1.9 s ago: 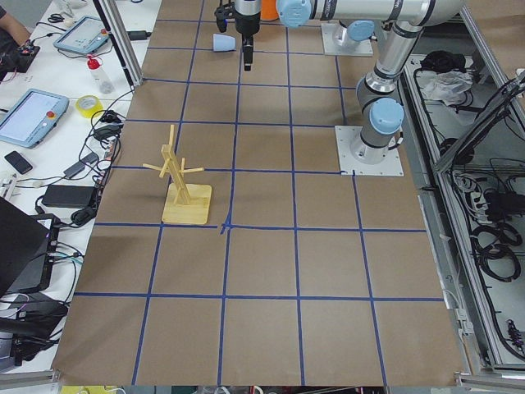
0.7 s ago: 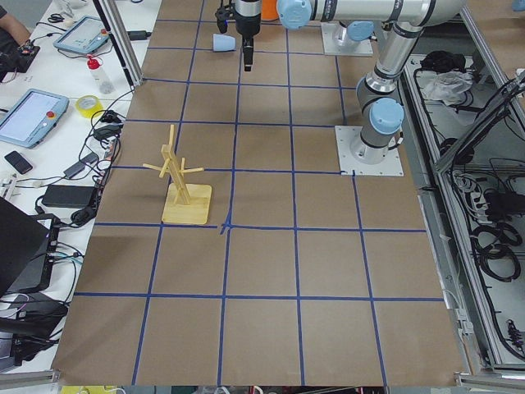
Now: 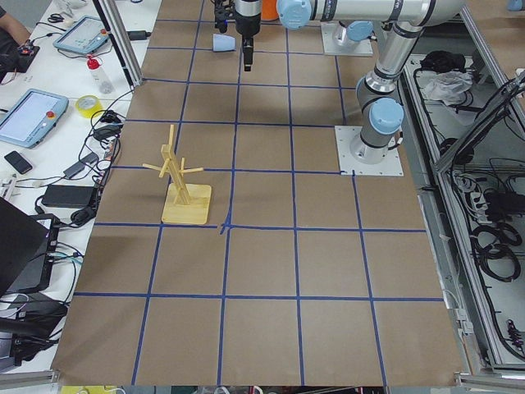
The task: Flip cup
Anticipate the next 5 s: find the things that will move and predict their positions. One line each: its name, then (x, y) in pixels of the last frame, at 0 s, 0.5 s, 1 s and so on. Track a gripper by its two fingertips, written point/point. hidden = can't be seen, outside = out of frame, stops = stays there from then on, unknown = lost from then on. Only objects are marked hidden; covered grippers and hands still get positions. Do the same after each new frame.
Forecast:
light blue cup: (224, 43) (224, 43) (224, 43) (224, 43) (223, 43) (223, 52) (224, 66) (228, 77) (233, 85) stops
left gripper: (219, 23)/(220, 16) (219, 32)/(220, 25) (218, 41)/(219, 33) (218, 49)/(219, 40) (219, 49)/(220, 40) (218, 54)/(224, 49) (216, 62)/(231, 63) (219, 71)/(237, 73) (225, 80)/(242, 81) stops

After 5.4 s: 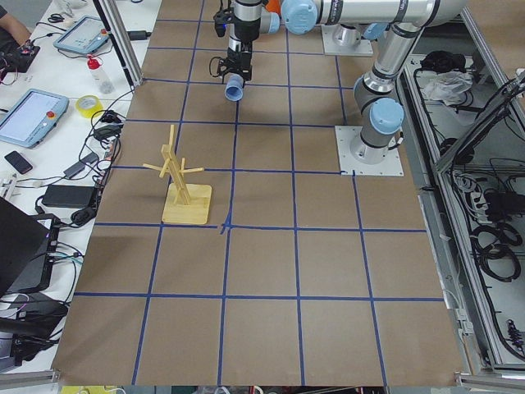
right gripper: (245, 76)/(245, 72) (245, 78)/(245, 74) (245, 80)/(245, 75) (244, 81)/(244, 77) (232, 90)/(232, 86) (227, 96)/(227, 91) (229, 99)/(229, 95) (231, 100)/(231, 96) (233, 97)/(233, 94) (233, 95)/(233, 91) (227, 91)/(227, 88)

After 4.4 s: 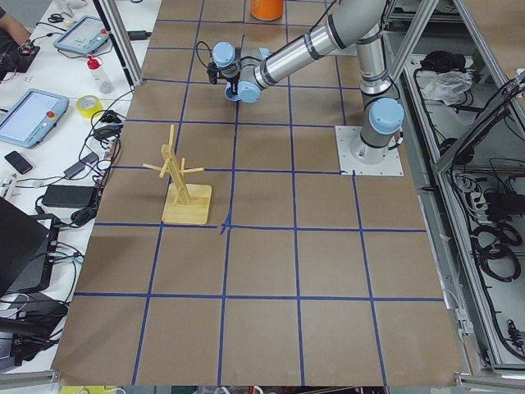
light blue cup: (235, 88) (228, 90) (222, 93) (216, 97) (208, 109) (201, 121) (198, 128) stops
right gripper: (235, 95)/(235, 92) (228, 92)/(228, 89) (222, 89)/(222, 85) (215, 89)/(215, 86) (208, 100)/(208, 97) (201, 112)/(201, 108) (197, 117)/(197, 114) (199, 116)/(199, 112) (205, 110)/(205, 105) (224, 87)/(224, 83) (236, 72)/(236, 68)

